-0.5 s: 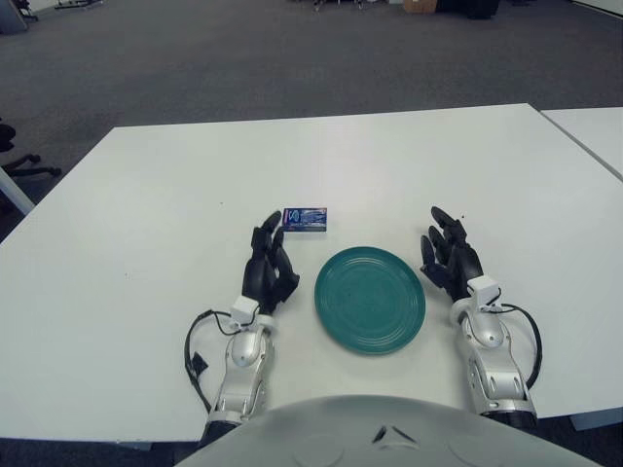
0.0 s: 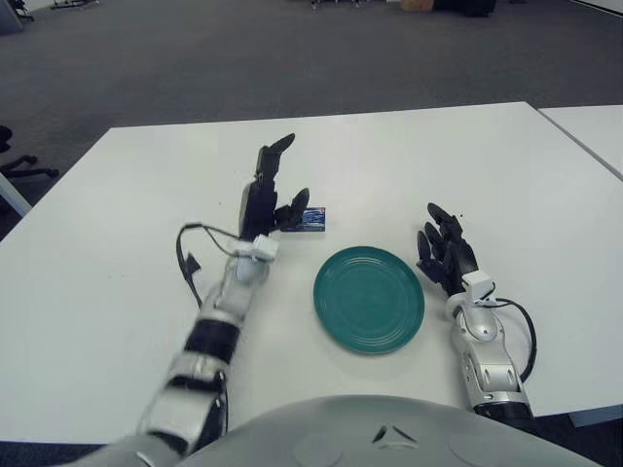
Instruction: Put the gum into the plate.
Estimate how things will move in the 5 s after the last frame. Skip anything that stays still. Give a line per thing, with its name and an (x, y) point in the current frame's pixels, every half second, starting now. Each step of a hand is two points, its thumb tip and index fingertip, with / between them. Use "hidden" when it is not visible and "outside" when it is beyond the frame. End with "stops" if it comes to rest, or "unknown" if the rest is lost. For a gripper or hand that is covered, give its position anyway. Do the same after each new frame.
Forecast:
blue gum pack: (305, 220) (305, 220) (305, 220) (305, 220) (306, 221) (307, 221) (309, 217) (303, 209) (297, 201) (300, 171) (309, 161)
left robot hand: (307, 190)/(293, 135) (312, 199)/(307, 155) (317, 209)/(321, 174) (310, 228)/(322, 198) (308, 240)/(318, 209) (308, 241)/(316, 208) (312, 233)/(314, 203) (305, 226)/(312, 197) (301, 215)/(312, 190) (305, 186)/(319, 162) (312, 179)/(330, 159)

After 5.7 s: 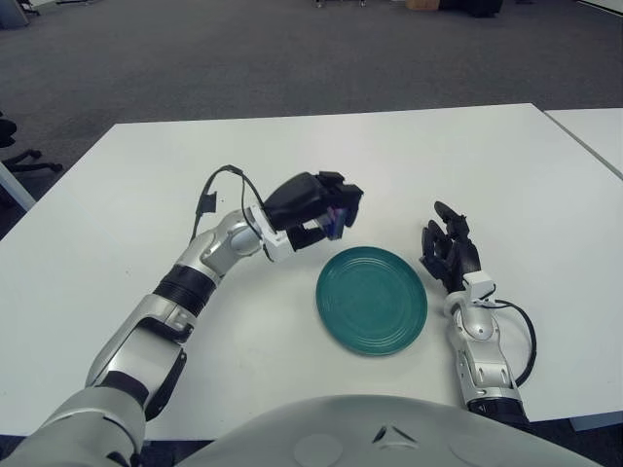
blue gum pack: (330, 220) (339, 262) (343, 269) (346, 282) (356, 290) (362, 295) (366, 315) (368, 323) stops
left robot hand: (326, 233)/(349, 226) (331, 271)/(356, 271) (333, 276)/(360, 278) (336, 291)/(368, 287) (343, 309)/(401, 269) (347, 310)/(409, 251) (347, 301)/(407, 235) (341, 267)/(382, 211) (330, 218)/(343, 183) (311, 182)/(301, 163) (284, 201)/(278, 182)

